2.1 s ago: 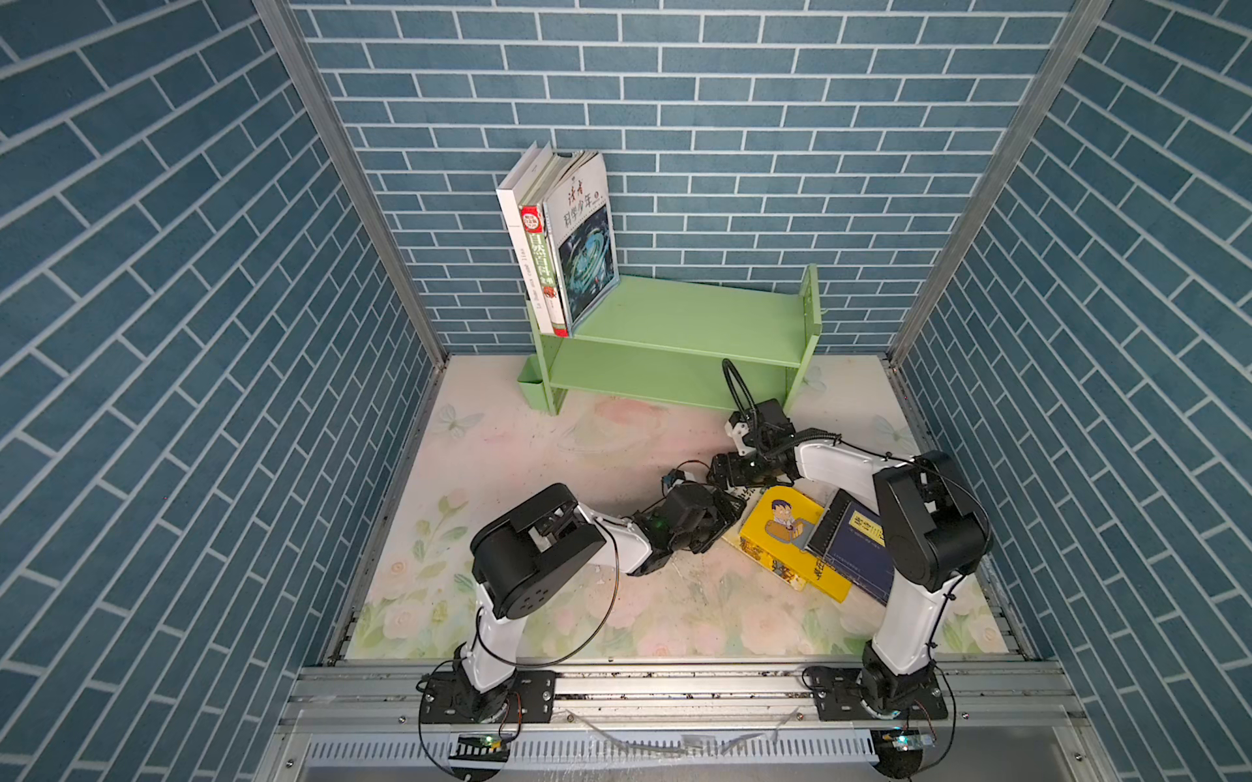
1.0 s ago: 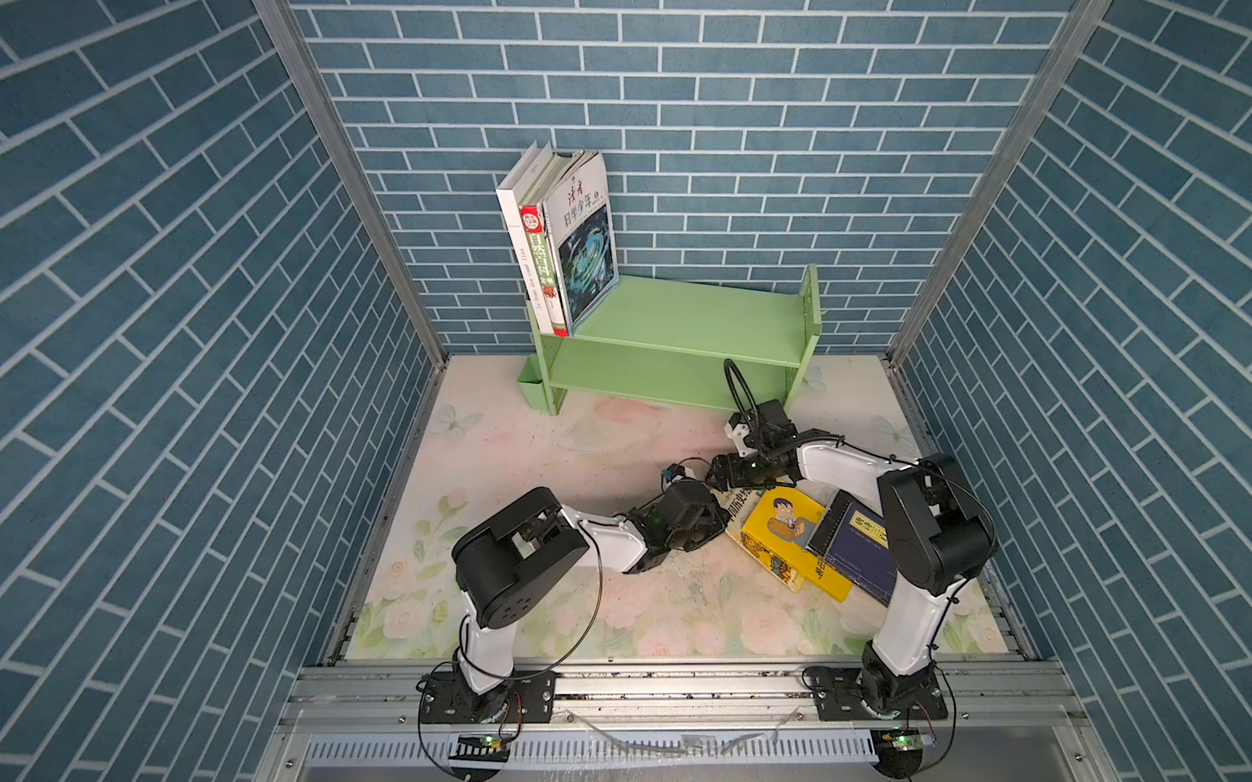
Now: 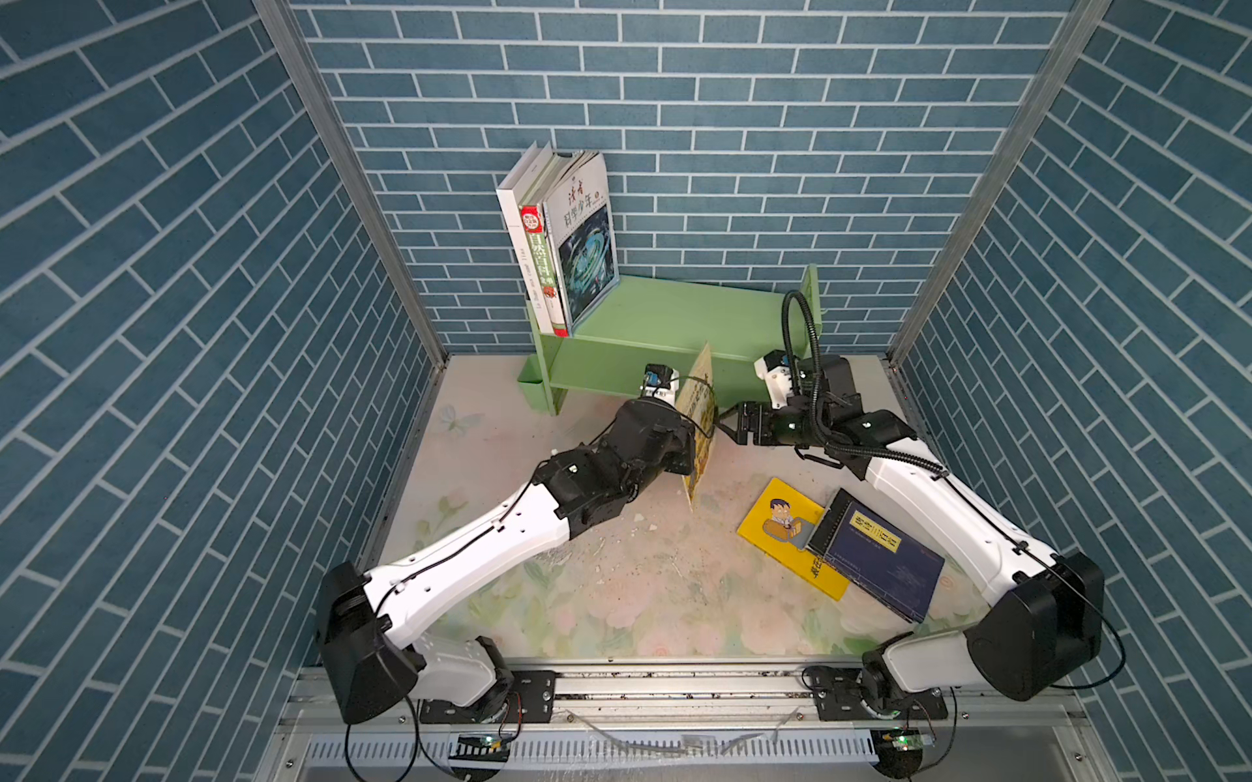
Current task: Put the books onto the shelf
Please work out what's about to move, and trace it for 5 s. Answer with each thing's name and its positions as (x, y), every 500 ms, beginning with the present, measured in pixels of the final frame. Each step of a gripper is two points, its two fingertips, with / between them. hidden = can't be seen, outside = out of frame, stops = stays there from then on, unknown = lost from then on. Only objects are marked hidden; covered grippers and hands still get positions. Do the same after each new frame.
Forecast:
yellow illustrated picture book: (696, 422) (672, 365) (669, 317) (650, 258) (628, 257) (608, 249) (605, 246) (600, 246) stops
robot's left gripper: (684, 425)/(686, 425) (643, 375)/(645, 376) (632, 332)/(635, 333) (627, 263)/(629, 264) (612, 256)/(615, 256) (587, 246)/(589, 247) (578, 242)/(581, 243) stops
robot's right gripper: (716, 422)/(749, 422) (722, 401)/(755, 402) (690, 378)/(722, 374) (670, 347)/(702, 347) (665, 341)/(699, 342) (663, 339)/(697, 341) (666, 344)/(702, 346) stops

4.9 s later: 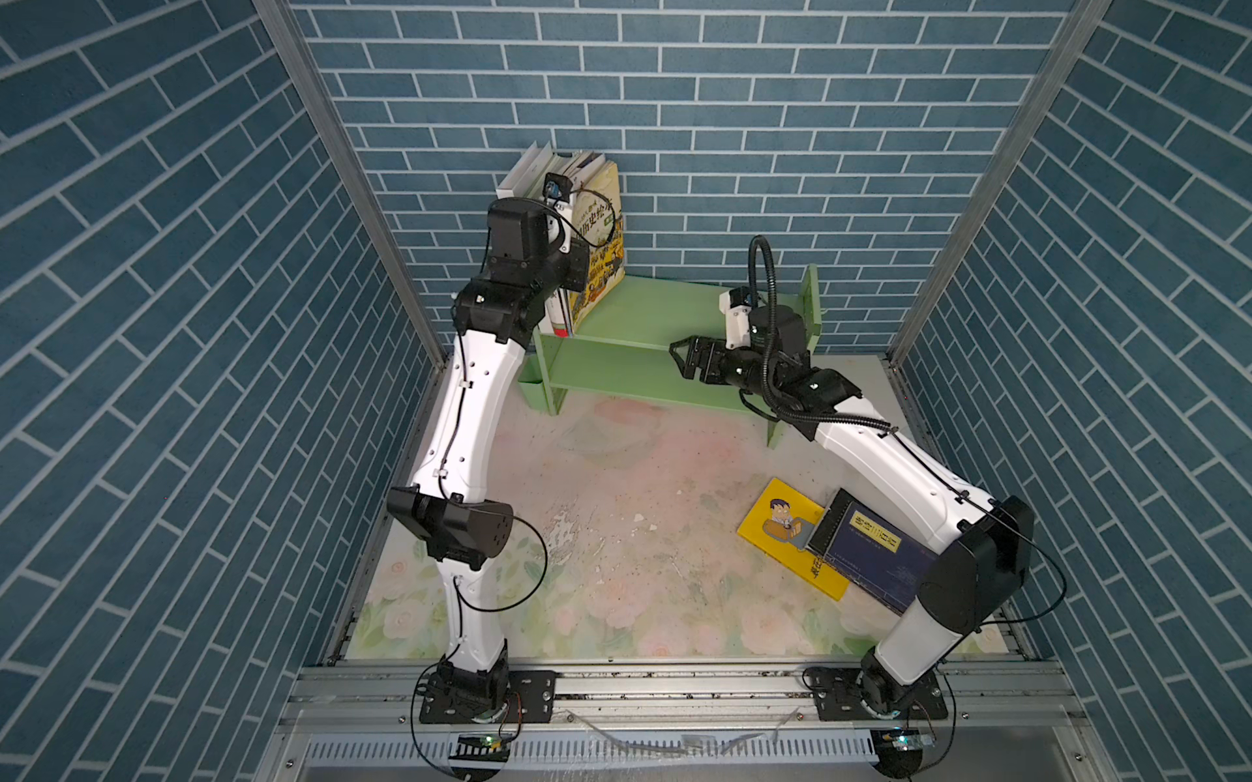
robot's left gripper: (571, 241)/(574, 242) (572, 240)/(574, 240) (574, 239)/(576, 240) (573, 237)/(575, 238) (567, 242)/(577, 244) (561, 239)/(577, 242) (545, 231)/(566, 233) (505, 241)/(555, 244) (563, 359)/(609, 354) (673, 481)/(718, 486) (736, 504)/(778, 521)
robot's right gripper: (670, 348)/(708, 351) (671, 352)/(709, 354) (673, 352)/(711, 355) (674, 352)/(712, 355) (675, 352)/(713, 355) (674, 353)/(713, 356) (673, 356)/(711, 359) (683, 361)/(721, 364) (723, 426)/(765, 426) (803, 505)/(852, 528) (889, 519)/(926, 566)

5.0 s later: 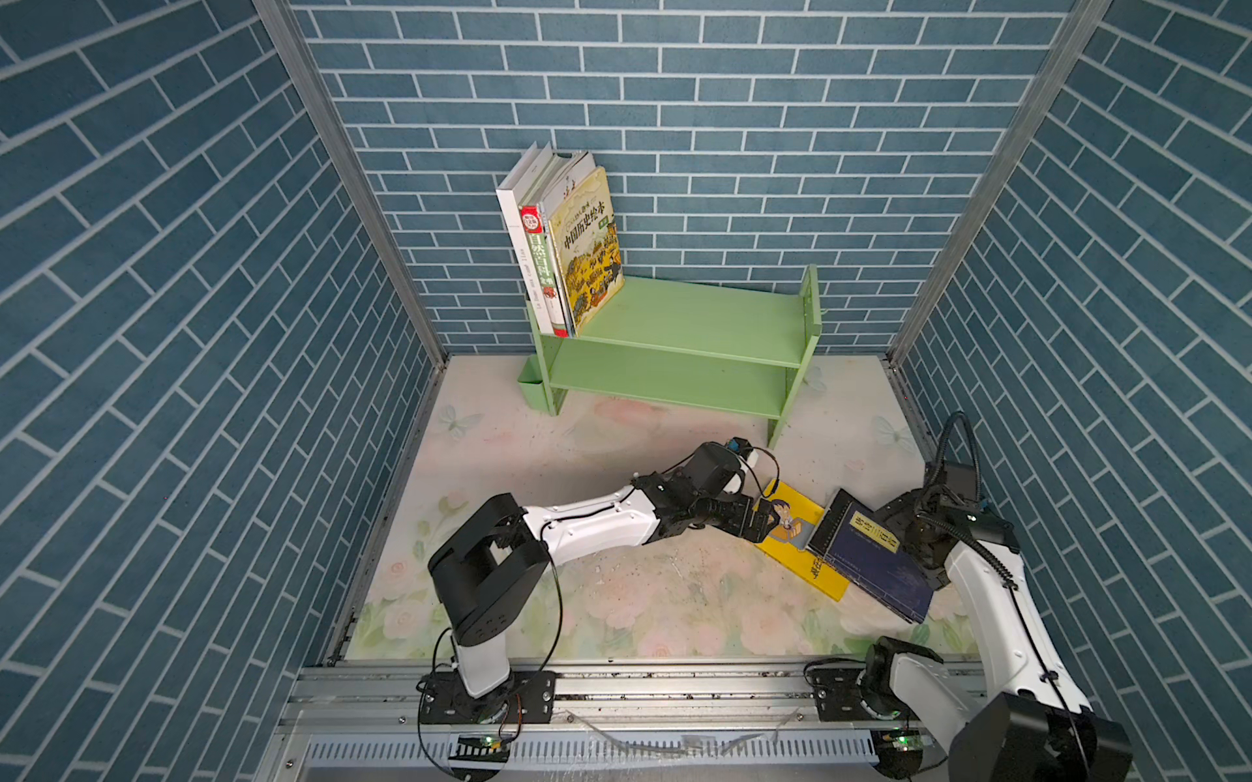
navy book with yellow label: (882, 557) (882, 557) (881, 557) (867, 552) (839, 552) (810, 557) (775, 555) (764, 553) stops
black book with antler design: (873, 551) (873, 551) (872, 551) (859, 547) (831, 548) (802, 552) (769, 549) (758, 546) stops
yellow book with cartoon boy: (800, 538) (800, 538) (800, 538) (800, 538) (795, 536) (789, 534) (767, 530) (758, 527) stops
robot's left gripper: (736, 504)/(778, 521) (741, 509)/(783, 528) (737, 503)/(779, 521) (730, 502)/(773, 513) (717, 515)/(760, 522) (716, 505)/(760, 513) (701, 524)/(744, 530) (682, 524)/(723, 528) (699, 537)/(739, 541) stops
robot's right gripper: (888, 519)/(926, 566) (920, 545)/(945, 598) (917, 552)/(942, 599) (889, 521)/(916, 559) (860, 522)/(886, 557) (844, 527)/(870, 563) (796, 520)/(826, 549) (788, 504)/(820, 531) (779, 520)/(812, 543) (778, 535)/(814, 556) (778, 544)/(817, 561)

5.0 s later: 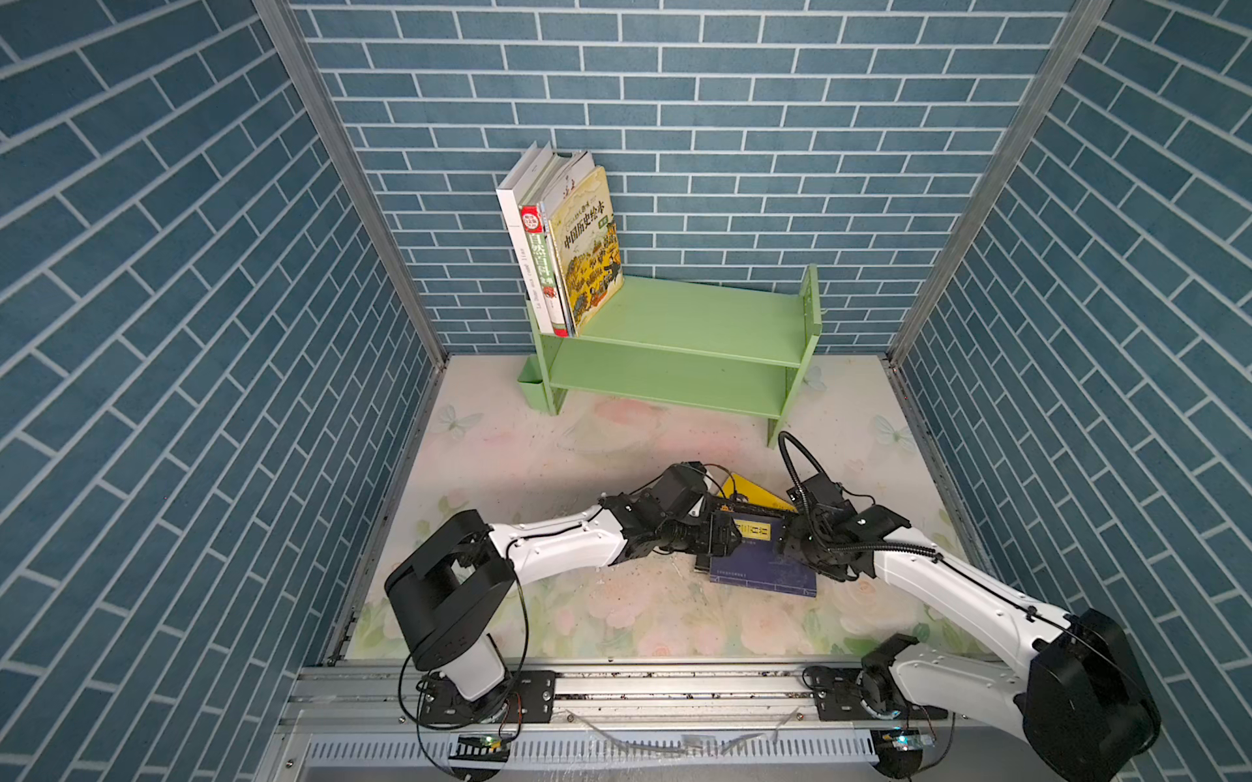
navy book with yellow label: (763, 553) (759, 553) (744, 550) (736, 551) (734, 547) (696, 530) (632, 509) (622, 520) stops
robot's left gripper: (700, 537)/(741, 541) (700, 537)/(740, 540) (692, 531)/(733, 533) (666, 549)/(703, 551) (688, 551)/(707, 550) (669, 519)/(675, 518) (581, 514)/(589, 512) (564, 521)/(602, 512) (637, 526)/(677, 525) (694, 545)/(728, 545) (704, 550)/(733, 546)
robot's right gripper: (778, 544)/(817, 561) (771, 543)/(810, 558) (755, 541)/(793, 555) (742, 535)/(780, 548) (741, 535)/(779, 548) (714, 514)/(750, 526) (675, 502)/(708, 512) (707, 494)/(746, 505) (766, 518)/(810, 537) (779, 549)/(819, 573) (774, 549)/(808, 571)

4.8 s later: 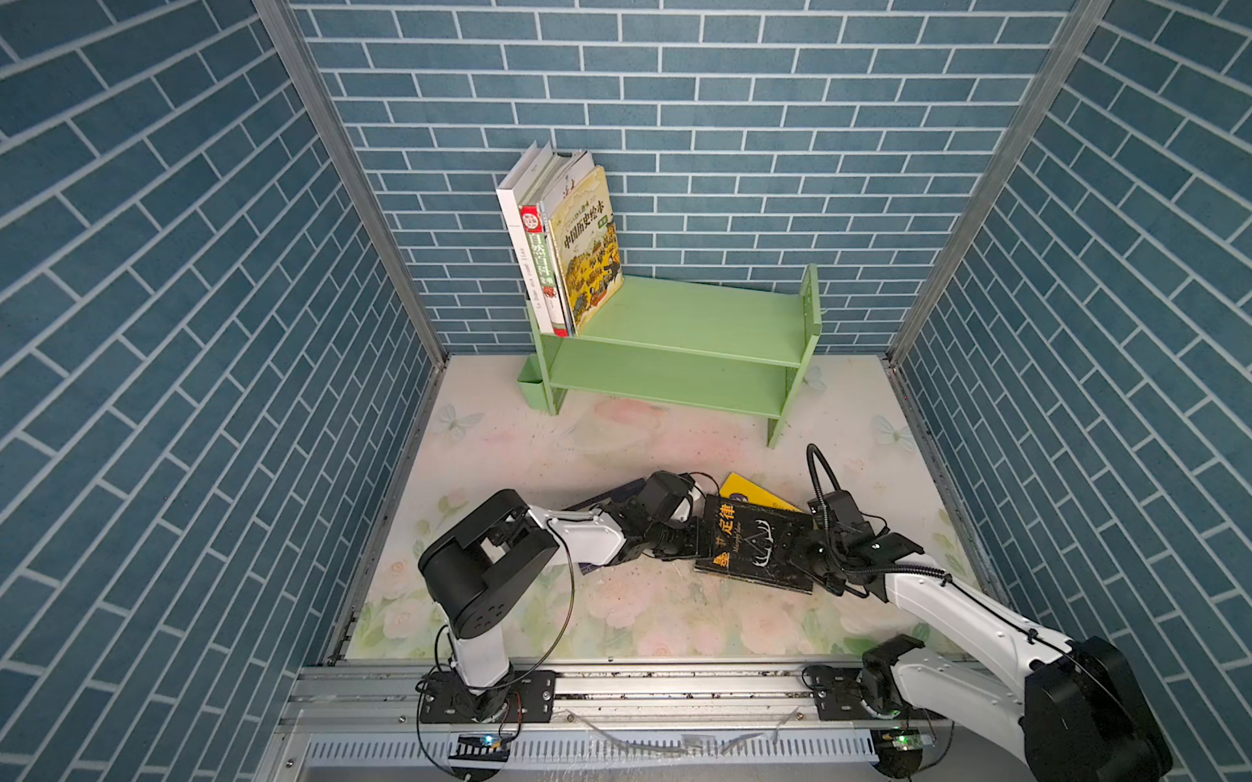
black book with antler design: (755, 543) (756, 541) (758, 538) (759, 533) (759, 528) (756, 512) (696, 432) (661, 392) (643, 371) stops
robot's left gripper: (699, 550)/(731, 547) (704, 552)/(725, 549) (712, 537)/(726, 536) (720, 530)/(729, 529) (726, 534)/(735, 533) (723, 523)/(729, 524) (666, 454)/(672, 455) (617, 416)/(624, 418) (605, 398)/(612, 399) (606, 389)/(612, 390) (598, 391)/(602, 391)
robot's right gripper: (774, 548)/(811, 572) (777, 549)/(807, 569) (777, 546)/(806, 566) (777, 542)/(804, 563) (775, 539)/(801, 560) (778, 524)/(812, 549) (757, 463)/(790, 482) (709, 409)/(729, 418) (681, 407)/(695, 409) stops

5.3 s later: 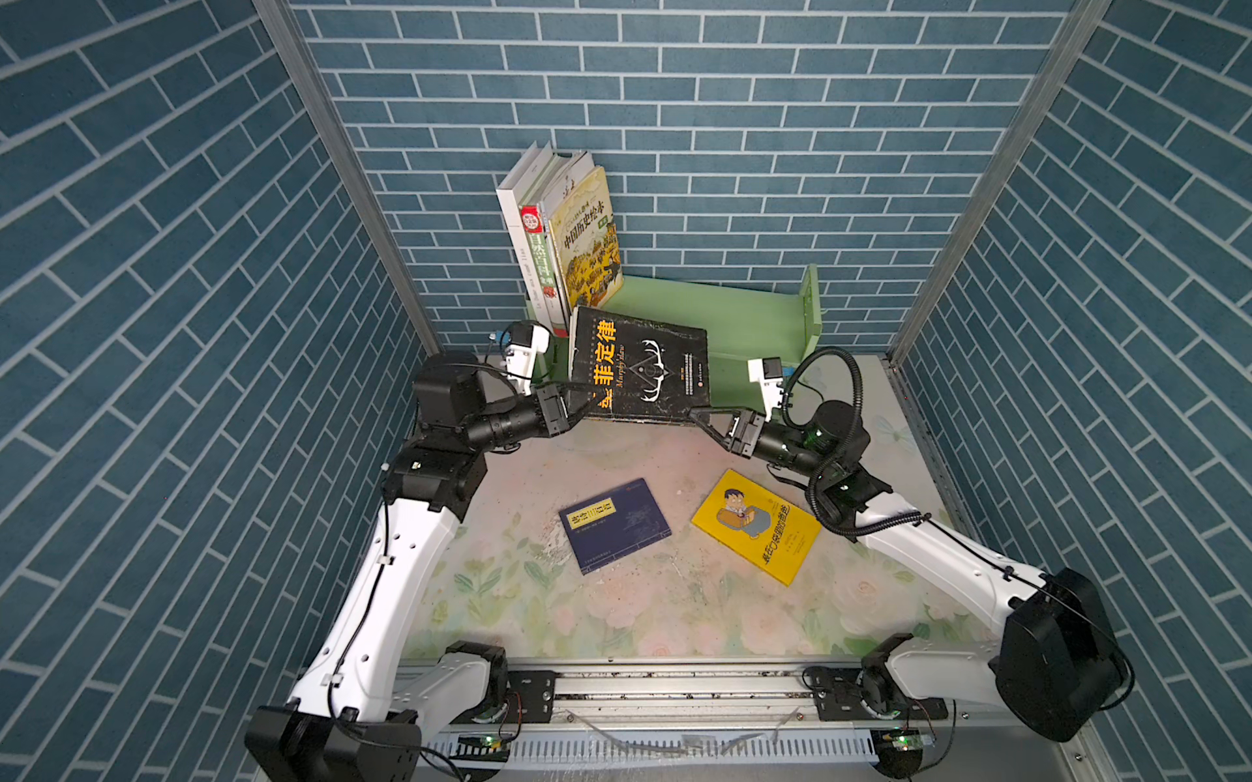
black book with antler design: (640, 366) (648, 364) (651, 367) (649, 355) (640, 317) (633, 310) (628, 301) (628, 295) (622, 272) (597, 278) (604, 266)
robot's left gripper: (601, 392)/(605, 391) (609, 388)/(612, 387) (607, 391)/(612, 390) (579, 379)/(603, 375) (579, 377)/(602, 366) (606, 341)/(623, 330) (614, 325)/(620, 322) (614, 318)/(618, 316) (607, 295)/(615, 295) (586, 294)/(595, 297) (596, 286)/(605, 290)
robot's right gripper: (690, 412)/(692, 413) (681, 410)/(680, 412) (681, 411)/(681, 412) (679, 399)/(679, 400) (660, 359)/(659, 360) (652, 355)/(650, 357) (648, 353)/(647, 354) (647, 349)/(645, 350) (648, 351)/(653, 360) (671, 369)/(696, 375) (697, 384)/(726, 390)

